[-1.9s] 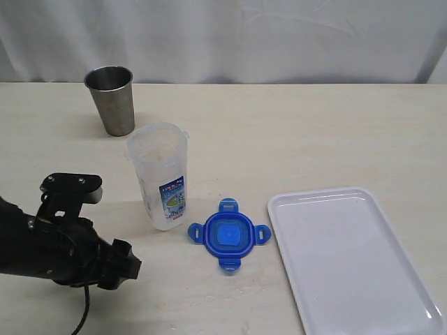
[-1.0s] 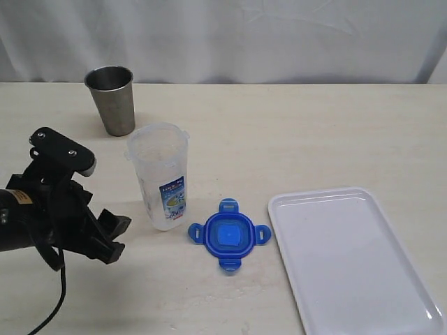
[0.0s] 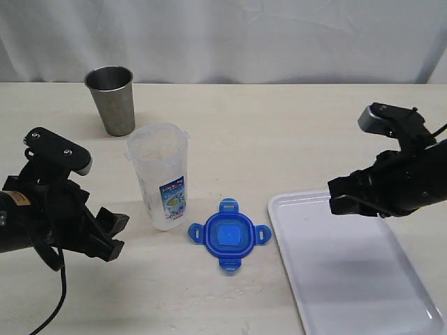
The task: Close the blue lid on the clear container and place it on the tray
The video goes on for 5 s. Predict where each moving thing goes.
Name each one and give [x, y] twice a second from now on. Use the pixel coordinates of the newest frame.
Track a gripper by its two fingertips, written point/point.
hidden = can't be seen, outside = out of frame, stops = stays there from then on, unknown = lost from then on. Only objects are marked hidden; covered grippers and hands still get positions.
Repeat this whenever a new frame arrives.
blue lid with four tabs: [229, 234] [229, 234] [229, 234] [229, 234] [229, 234] [229, 234] [228, 234] [221, 237] [225, 251] [262, 267] [262, 267]
white rectangular tray: [351, 265] [351, 265] [348, 230] [347, 216] stops
robot's left gripper: [89, 198]/[126, 222] [89, 201]/[127, 224] [89, 201]/[127, 224] [89, 201]/[127, 224] [89, 202]/[127, 224] [89, 203]/[127, 226] [90, 205]/[127, 228] [90, 205]/[127, 228] stops
robot's right gripper: [329, 206]/[345, 206] [316, 206]/[331, 206] [307, 176]/[321, 177] [292, 158]/[305, 159] [267, 222]/[280, 221] [247, 225]/[268, 224] [252, 238]/[274, 238] [244, 241]/[264, 242] [254, 241]/[256, 241] [259, 212]/[262, 210] [252, 223]/[260, 203]

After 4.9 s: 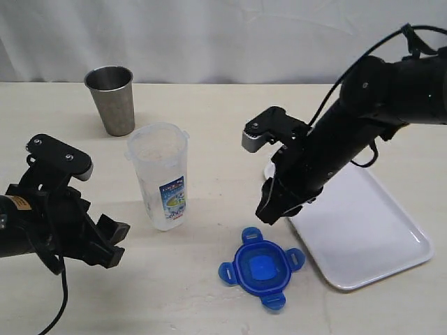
blue lid with four tabs: [262, 267] [262, 267] [262, 267] [262, 265] [267, 253] [268, 232] [265, 253] [265, 253] [265, 253] [269, 251] [273, 251]
robot's right gripper: [259, 221]/[271, 208] [288, 331]/[282, 298] [272, 330]/[268, 299] [274, 314]/[272, 286] [270, 293]/[270, 288] [272, 253]/[272, 249] [262, 210]/[263, 207] [267, 317]/[274, 285] [257, 315]/[264, 287] [257, 301]/[265, 274] [258, 286]/[259, 281]

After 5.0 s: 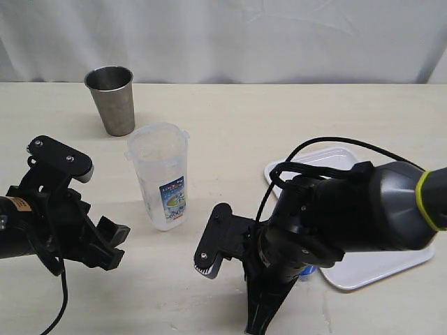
blue lid with four tabs: [273, 251] [268, 251] [265, 251] [265, 251] [265, 251] [265, 251] [265, 251] [264, 250] [256, 274] stops
robot's right gripper: [258, 286]/[259, 281] [253, 265]/[254, 262] [247, 284]/[253, 268] [271, 288]/[292, 281] [286, 294]/[308, 290] [287, 283]/[315, 280] [282, 273]/[310, 271] [284, 271]/[303, 270] [285, 266]/[292, 264] [280, 257]/[293, 251] [284, 269]/[300, 263]

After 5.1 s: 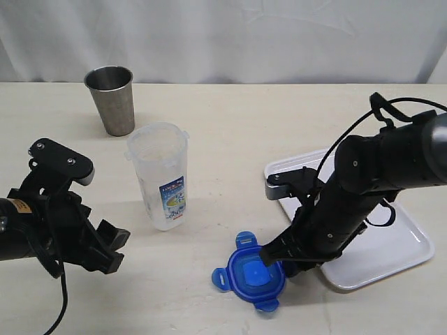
blue lid with four tabs: [256, 272] [258, 263] [269, 151] [250, 92] [209, 100] [200, 105] [218, 100] [202, 107] [193, 116] [185, 123] [177, 130]
robot's right gripper: [284, 273]/[300, 267] [283, 257]/[286, 256] [285, 144]/[289, 143] [260, 75]/[263, 72] [213, 87]/[216, 84] [196, 96]/[199, 93] [217, 85]/[220, 81] [194, 87]/[197, 83] [186, 111]/[189, 107] [175, 112]/[178, 108] [167, 129]/[170, 126]

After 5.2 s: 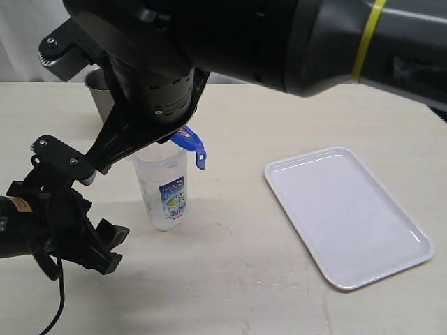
blue lid with four tabs: [175, 133] [169, 137] [161, 140] [160, 139] [161, 140] [159, 138] [159, 138] [156, 137] [153, 136] stops
clear plastic container with label: [161, 177] [163, 178] [154, 179] [155, 178] [154, 175] [154, 175] [154, 175] [152, 176] [149, 176] stops
robot's left gripper: [91, 209]/[126, 235] [91, 209]/[126, 235] [91, 209]/[126, 235] [91, 209]/[126, 235] [91, 209]/[126, 235] [90, 198]/[126, 223] [60, 193]/[100, 214] [21, 185]/[43, 190] [29, 190]/[39, 192] [29, 190]/[39, 192] [31, 194]/[41, 196]
robot's right gripper: [158, 135]/[162, 131] [142, 147]/[146, 144] [132, 153]/[136, 149] [134, 167]/[137, 163] [132, 166]/[135, 162] [131, 161]/[133, 157] [131, 161]/[133, 157] [126, 153]/[129, 150] [130, 154]/[134, 151] [120, 151]/[124, 147] [115, 151]/[119, 148]

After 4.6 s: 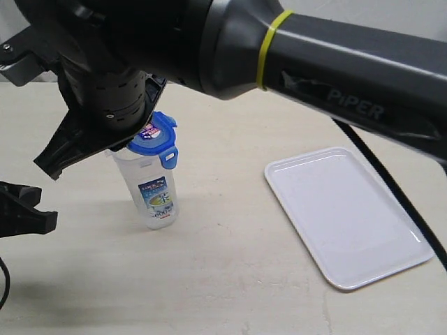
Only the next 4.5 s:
blue lid with four tabs: [149, 134] [151, 135] [152, 134] [151, 130] [152, 125] [157, 114] [175, 111] [159, 98] [173, 70] [175, 94]
robot's left gripper: [29, 191]/[39, 193] [31, 195]/[41, 197] [32, 196]/[41, 198] [32, 196]/[41, 198] [32, 196]/[41, 198] [32, 196]/[41, 198] [33, 197]/[42, 199] [33, 198]/[42, 200] [10, 180]/[10, 180] outside
robot's right gripper: [115, 148]/[119, 144] [119, 156]/[122, 153] [114, 155]/[118, 151] [125, 153]/[128, 149] [126, 136]/[130, 132] [145, 115]/[148, 112] [170, 101]/[173, 98] [171, 69]/[175, 66] [165, 57]/[169, 54] [166, 71]/[169, 68]

